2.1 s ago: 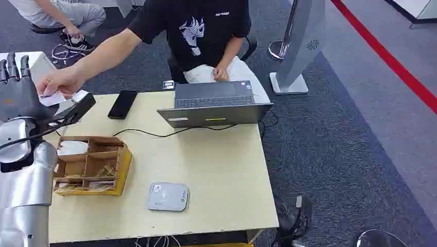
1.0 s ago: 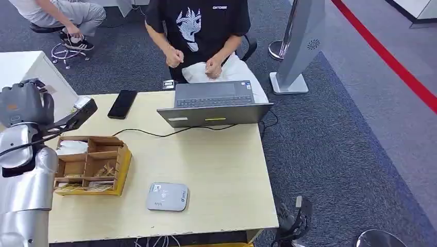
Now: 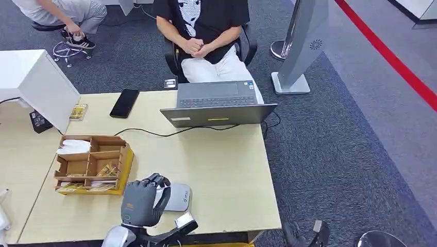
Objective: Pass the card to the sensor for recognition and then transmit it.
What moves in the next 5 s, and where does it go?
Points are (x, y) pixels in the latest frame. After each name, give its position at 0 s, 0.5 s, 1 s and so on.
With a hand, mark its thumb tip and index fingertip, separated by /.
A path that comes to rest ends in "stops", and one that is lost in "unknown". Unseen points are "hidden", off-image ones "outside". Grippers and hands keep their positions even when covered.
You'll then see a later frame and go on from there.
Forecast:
white card: (160, 189) (166, 194) (171, 199) (166, 186) (137, 153) (84, 113) (95, 114) (155, 113) (172, 94) (204, 65) (207, 66)
left robot hand: (167, 187)/(165, 180) (174, 194)/(171, 187) (181, 202)/(178, 194) (174, 188)/(172, 181) (141, 156)/(138, 149) (87, 118)/(82, 111) (83, 122)/(75, 108) (86, 144)/(67, 103) (108, 179)/(96, 138) (118, 204)/(111, 163) (107, 204)/(106, 165)
right robot hand: (285, 224)/(295, 223) (286, 225)/(295, 224) (286, 226)/(295, 224) (285, 224)/(293, 222) (281, 219)/(287, 213) (276, 213)/(279, 200) (275, 212)/(278, 199) (277, 216)/(280, 204) (280, 226)/(287, 217) (283, 223)/(291, 219) (281, 223)/(288, 218)
human hand on the left: (202, 43)/(201, 48) (203, 45)/(202, 50) (204, 46)/(203, 52) (186, 61)/(183, 67) (143, 91)/(129, 94) (115, 115)/(85, 110) (117, 116)/(96, 115) (156, 102)/(149, 113) (176, 81)/(172, 92) (203, 62)/(201, 68) (204, 55)/(202, 61)
human hand on the right: (196, 49)/(192, 55) (198, 51)/(194, 57) (200, 53)/(196, 59) (198, 53)/(193, 59) (190, 53)/(185, 59) (187, 57)/(182, 64) (187, 58)/(182, 64) (188, 57)/(183, 63) (193, 59)/(190, 65) (203, 61)/(203, 69) (204, 62)/(203, 69)

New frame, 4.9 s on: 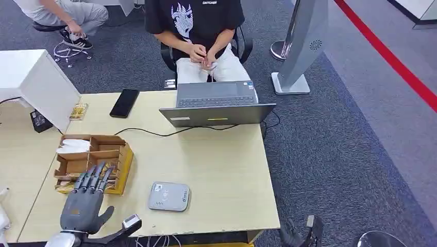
white card: (209, 64) (198, 74) (200, 75) (198, 72) (199, 71) hidden hidden hidden hidden hidden hidden
gold card: (70, 186) hidden hidden hidden hidden hidden hidden (69, 131) (57, 109) (48, 103) (52, 103)
yellow wooden organizer box: (94, 164) (94, 164) (94, 164) (94, 164) (94, 164) (94, 165) (92, 167) (92, 167) (92, 167) (88, 169) (86, 170)
left robot hand: (112, 207)/(111, 167) (87, 192)/(83, 156) (88, 192)/(86, 154) (91, 193)/(89, 156) (103, 196)/(103, 160) (104, 196)/(105, 164) (100, 189)/(103, 178) (73, 145)/(77, 136) (53, 112)/(55, 103) (41, 107)/(42, 98) (44, 120)/(40, 99)
right robot hand: (282, 222)/(290, 218) (279, 226)/(284, 215) (279, 226)/(284, 215) (279, 226)/(284, 215) (279, 226)/(284, 214) (279, 226)/(284, 214) (279, 225)/(283, 214) (278, 224)/(283, 212) (277, 218)/(280, 206) (274, 213)/(277, 199) (274, 212)/(276, 198)
human hand on the left: (206, 55)/(203, 61) (197, 58)/(197, 64) (197, 62)/(198, 68) (197, 65)/(199, 71) (195, 61)/(196, 67) (173, 60)/(171, 68) (123, 121)/(108, 132) (113, 131)/(95, 145) (73, 108)/(62, 114) (50, 102)/(45, 108) (47, 101)/(45, 105)
human hand on the right: (206, 60)/(205, 68) (195, 71)/(193, 77) (198, 74)/(197, 80) (201, 77)/(199, 82) (201, 78)/(200, 82) stops

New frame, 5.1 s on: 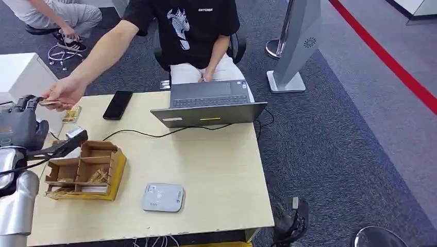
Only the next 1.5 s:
gold card: (53, 103) (94, 98) (136, 93) (169, 89)
human hand on the left: (47, 100)/(45, 104) (90, 95)/(89, 100) (133, 91)/(133, 95) (168, 87)/(169, 91)
human hand on the right: (203, 78)/(203, 83) (207, 79)/(206, 83) (210, 79)/(210, 84) (213, 80)/(212, 84)

